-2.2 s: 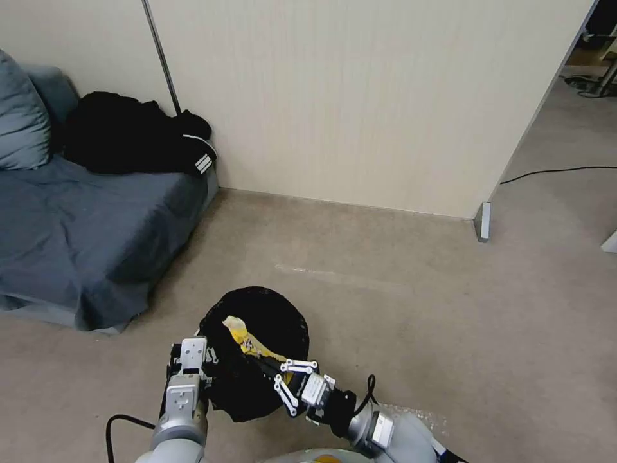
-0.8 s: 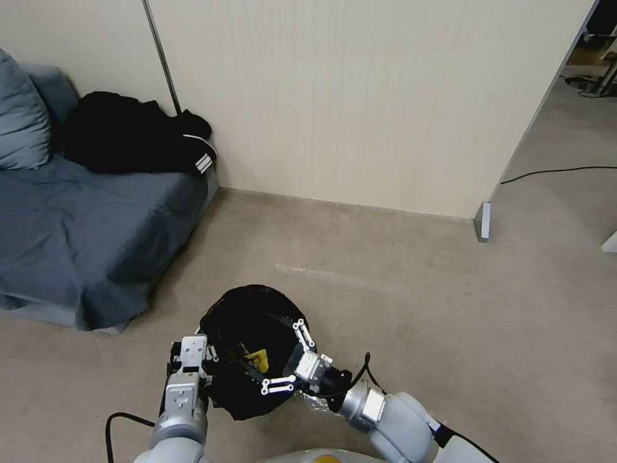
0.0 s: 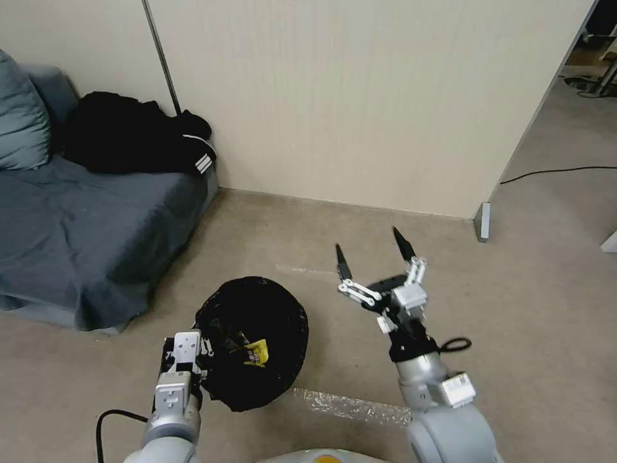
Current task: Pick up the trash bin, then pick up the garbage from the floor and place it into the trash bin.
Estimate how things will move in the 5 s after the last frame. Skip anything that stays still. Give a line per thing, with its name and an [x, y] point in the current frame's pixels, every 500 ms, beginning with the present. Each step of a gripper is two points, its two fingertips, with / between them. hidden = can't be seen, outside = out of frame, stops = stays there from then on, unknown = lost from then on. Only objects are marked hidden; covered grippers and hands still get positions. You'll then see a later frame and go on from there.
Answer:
yellow snack wrapper: [255, 353] [259, 350] [261, 348] [260, 347] [260, 346] [261, 345] stops
white paper tissue: hidden hidden hidden hidden [52, 345] [131, 292] [195, 262] [259, 245] [296, 240] [314, 241] [328, 243]
crumpled clear plastic wrapper: hidden hidden hidden hidden hidden [93, 291] [164, 255] [232, 233] [271, 225] [290, 224] [304, 225]
robot's right gripper: [395, 234]/[340, 250] [402, 271]/[352, 280] [404, 266]/[354, 274] [395, 267]/[347, 277] [388, 271]/[341, 281] [389, 268]/[341, 277] [382, 266]/[334, 277] [380, 264]/[332, 275] [383, 265]/[334, 277] [386, 264]/[337, 275] [391, 261]/[342, 272]

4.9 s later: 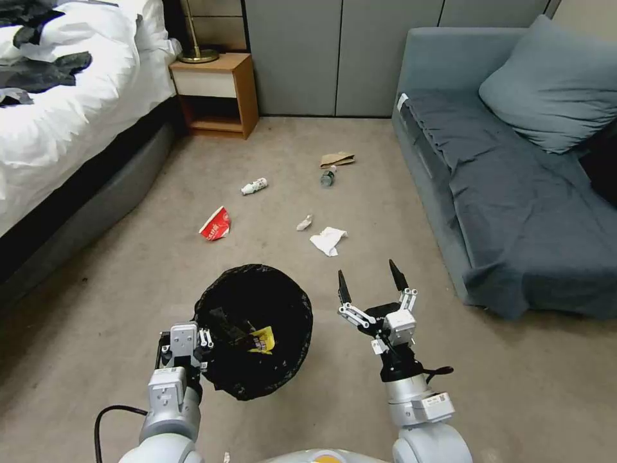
white paper tissue: [328, 241] [329, 269] [330, 318] [332, 348] stops
crumpled clear plastic wrapper: [305, 223] [304, 247] hidden hidden hidden hidden hidden hidden hidden hidden hidden
robot's right gripper: [390, 263]/[341, 273] [395, 260]/[346, 269] [396, 260]/[347, 269] [395, 261]/[345, 272] [407, 240]/[356, 249] [403, 264]/[359, 268] [397, 287]/[357, 291] [386, 305]/[350, 309] [371, 320]/[338, 326] [358, 327]/[327, 336] [360, 330]/[330, 340]

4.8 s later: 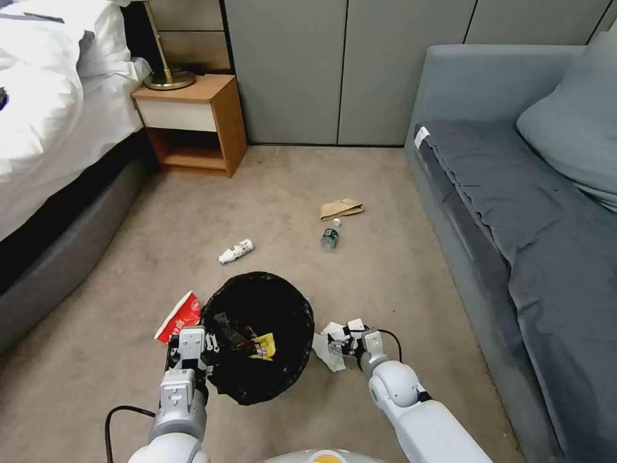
white paper tissue: [333, 345] [333, 345] [333, 341] [332, 313] [331, 284] [317, 243] [266, 276] [260, 309] [259, 324] [253, 332] [246, 338]
robot's right gripper: [359, 326]/[329, 336] [356, 333]/[330, 343] [347, 335]/[338, 338] [344, 335]/[344, 335] [338, 302]/[338, 302] [316, 229]/[316, 230] [289, 254]/[288, 255] [275, 293]/[275, 294] [271, 315]/[262, 324] [283, 315]/[255, 346] [300, 286]/[259, 327]

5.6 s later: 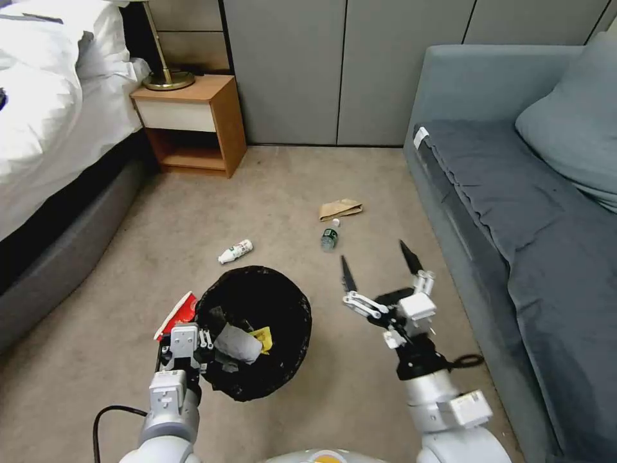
white paper tissue: [237, 345] [236, 340] [237, 337] [236, 337] [236, 341] [237, 351] [239, 355] [240, 355] stops
crumpled clear plastic wrapper: hidden hidden [311, 310] [345, 314] [367, 317] [367, 318] [371, 339] [373, 354] stops
robot's right gripper: [403, 246]/[347, 260] [414, 260]/[359, 270] [413, 259]/[359, 269] [412, 260]/[358, 269] [413, 259]/[359, 268] [414, 259]/[361, 268] [416, 258]/[363, 267] [417, 255]/[363, 265] [416, 257]/[362, 268] [396, 293]/[353, 305] [393, 351]/[361, 372]

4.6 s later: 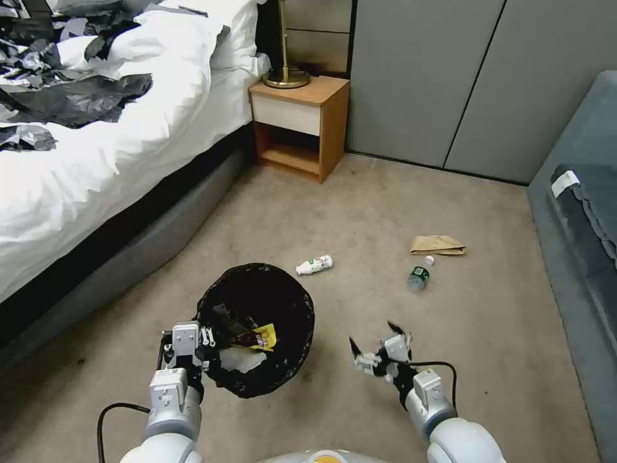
trash bin with black liner: [255, 330] [256, 330] [257, 330] [257, 332] [259, 334] [259, 335] [259, 335] [260, 335] [260, 335] [262, 336] [266, 338]
crumpled clear plastic wrapper: [373, 354] [373, 354] [373, 354] [373, 354] [373, 354] [373, 354] [374, 352] [376, 348] [376, 341] [361, 336] [323, 332]
robot's right gripper: [389, 311]/[351, 325] [394, 351]/[363, 371] [394, 353]/[364, 370] [387, 360]/[355, 362] [394, 358]/[362, 354] [394, 357]/[363, 352] [387, 354]/[361, 351] [381, 353]/[371, 352] [376, 352]/[376, 352] [372, 311]/[372, 311] [312, 266]/[312, 266]

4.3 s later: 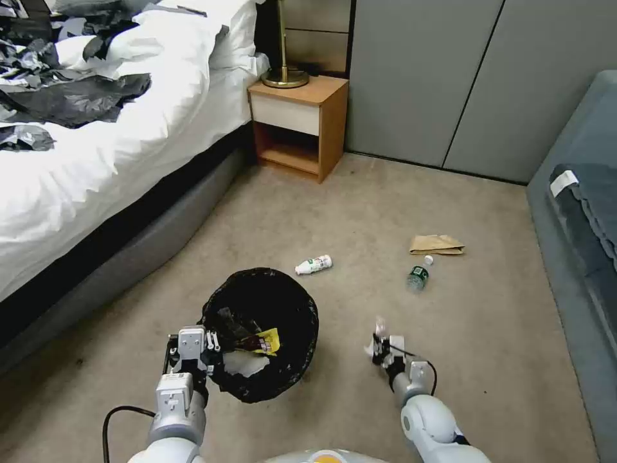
trash bin with black liner: [260, 335] [264, 337] [268, 339] [271, 341] [273, 341] [272, 340] [271, 339] [269, 338] [270, 333] stops
yellow snack wrapper: [267, 342] [271, 344] [275, 347] [278, 348] [279, 348] [279, 347] [278, 347] [276, 345] [278, 339] stops
white paper tissue: [246, 364] [249, 365] [252, 367] [255, 369] [256, 369] [255, 367] [254, 367] [253, 364] [255, 359] stops
crumpled clear plastic wrapper: [376, 338] [338, 333] [301, 329] [269, 325] [268, 330] [273, 345] [271, 345] [270, 343] [271, 337] stops
robot's left gripper: [207, 314]/[208, 314] [210, 314]/[210, 314] [215, 316]/[216, 316] [220, 319]/[221, 319] [222, 319]/[222, 319] [221, 317]/[222, 317] [221, 317]/[221, 317] [218, 317]/[219, 317] [219, 310]/[220, 310] stops
robot's right gripper: [375, 339]/[375, 339] [346, 249]/[346, 249] [277, 309]/[277, 310] [261, 320]/[261, 320] [269, 308]/[251, 330] [283, 303]/[249, 346] [289, 298]/[254, 339] [333, 245]/[286, 275] [423, 271]/[372, 277] [441, 286]/[391, 288] [446, 283]/[399, 283]

